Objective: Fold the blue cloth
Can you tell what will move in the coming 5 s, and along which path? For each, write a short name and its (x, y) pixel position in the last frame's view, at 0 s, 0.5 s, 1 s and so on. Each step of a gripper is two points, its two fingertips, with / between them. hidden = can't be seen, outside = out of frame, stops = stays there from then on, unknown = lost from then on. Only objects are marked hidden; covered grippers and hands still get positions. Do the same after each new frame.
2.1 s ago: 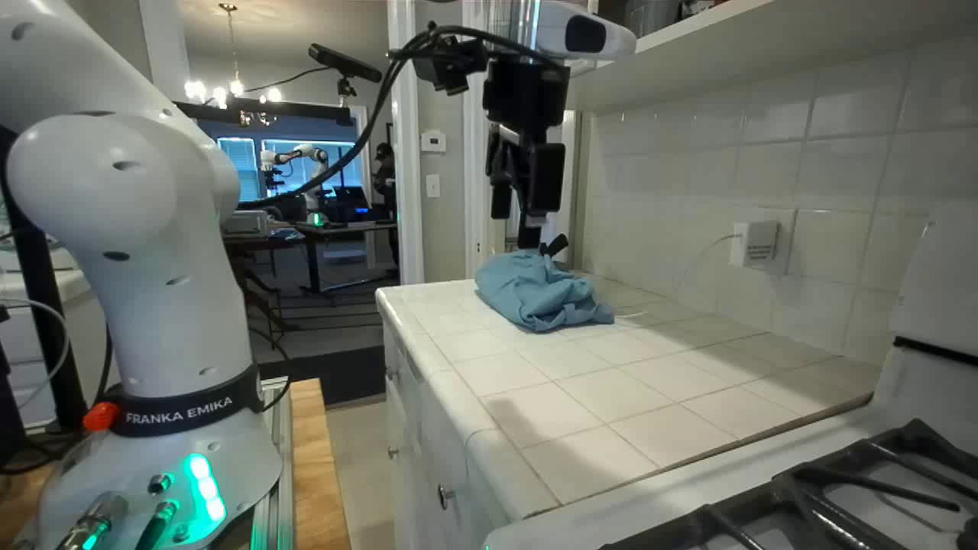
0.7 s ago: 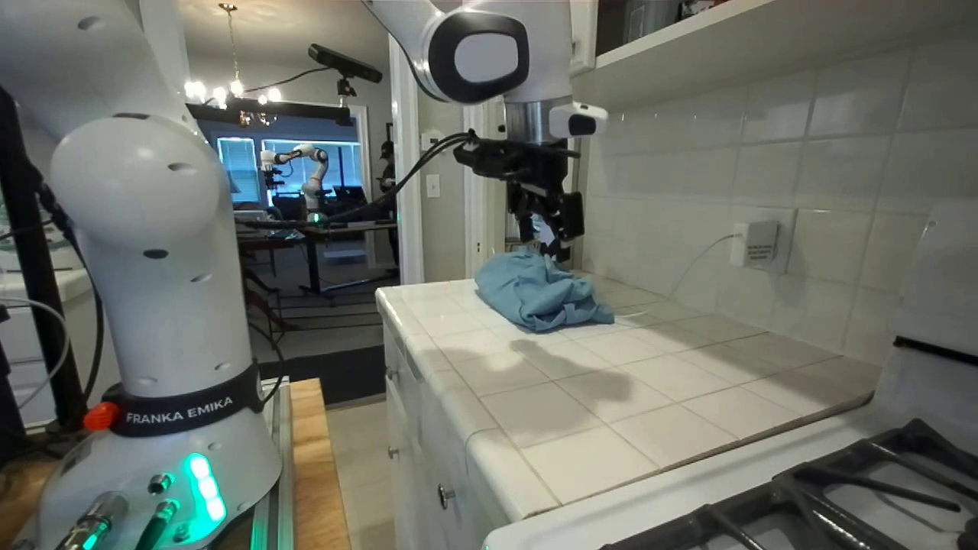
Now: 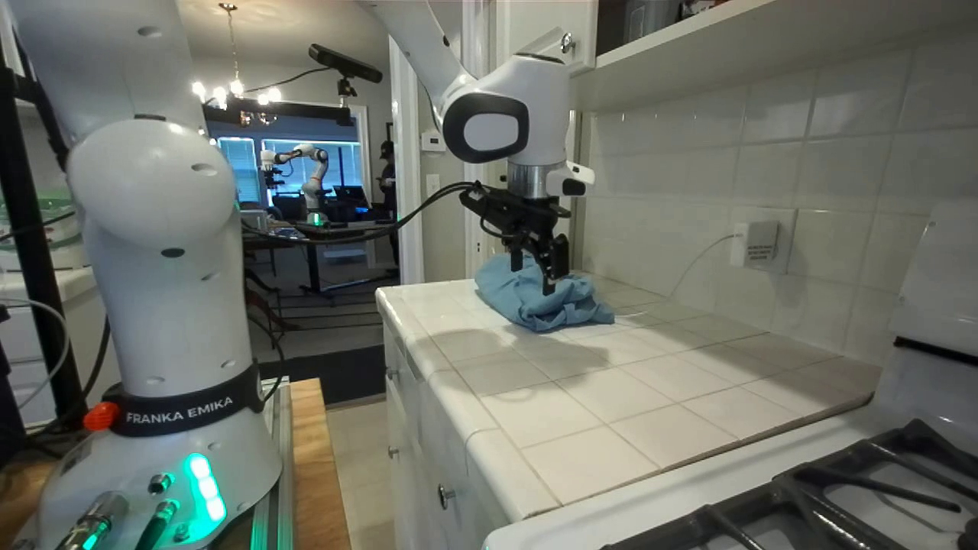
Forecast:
gripper: (548, 293)/(518, 272) (548, 296)/(519, 274) (554, 305)/(525, 283) (547, 319)/(527, 303) (542, 325)/(531, 317) (558, 327)/(530, 308) (567, 316)/(534, 293) (567, 323)/(534, 298) (561, 335)/(529, 308) (560, 334)/(528, 307) (548, 335)/(529, 318)

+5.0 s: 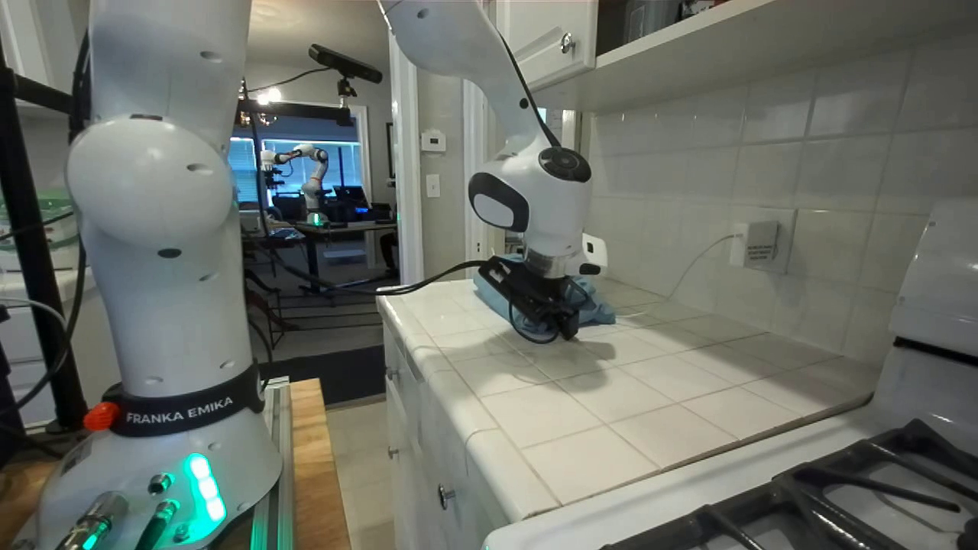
blue cloth: (539, 295) (541, 295) (547, 297) (556, 309) (556, 324) (569, 317) (581, 311) (547, 299) (531, 303) (534, 308) (540, 312)
gripper: (548, 335)/(529, 318) (538, 322)/(535, 319) (551, 315)/(548, 312) (552, 317)/(549, 314) (552, 350)/(549, 347) (594, 358)/(590, 355) (579, 282)/(575, 282) (508, 267)/(504, 267) (464, 293)/(460, 291) (474, 318)/(471, 316) (496, 319)/(490, 316)

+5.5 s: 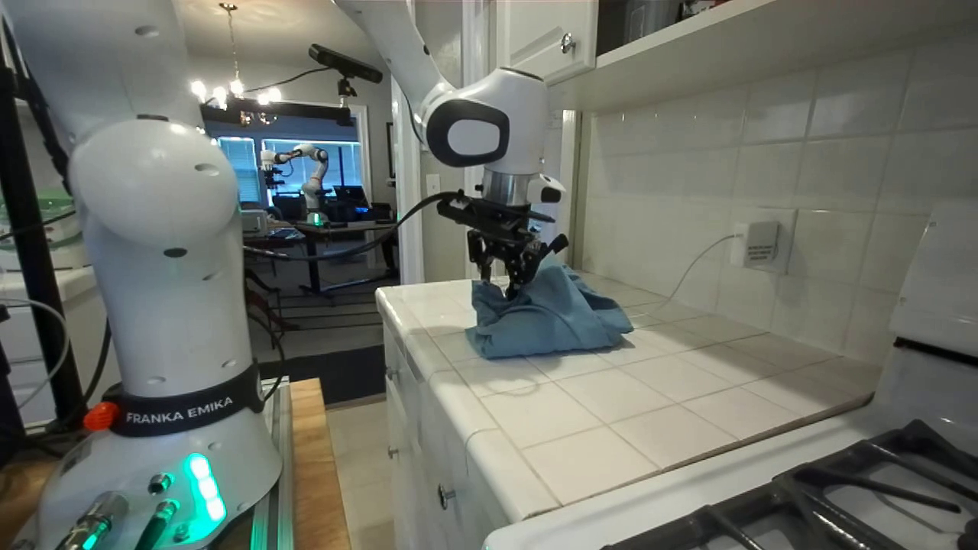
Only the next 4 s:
gripper: (512, 298)/(487, 287) (545, 247)/(505, 233) (558, 267)/(521, 259) (555, 284)/(546, 284) (550, 303)/(549, 303) (551, 320)/(550, 320) (559, 315)/(549, 316) (569, 288)/(535, 283) (571, 267)/(527, 255)

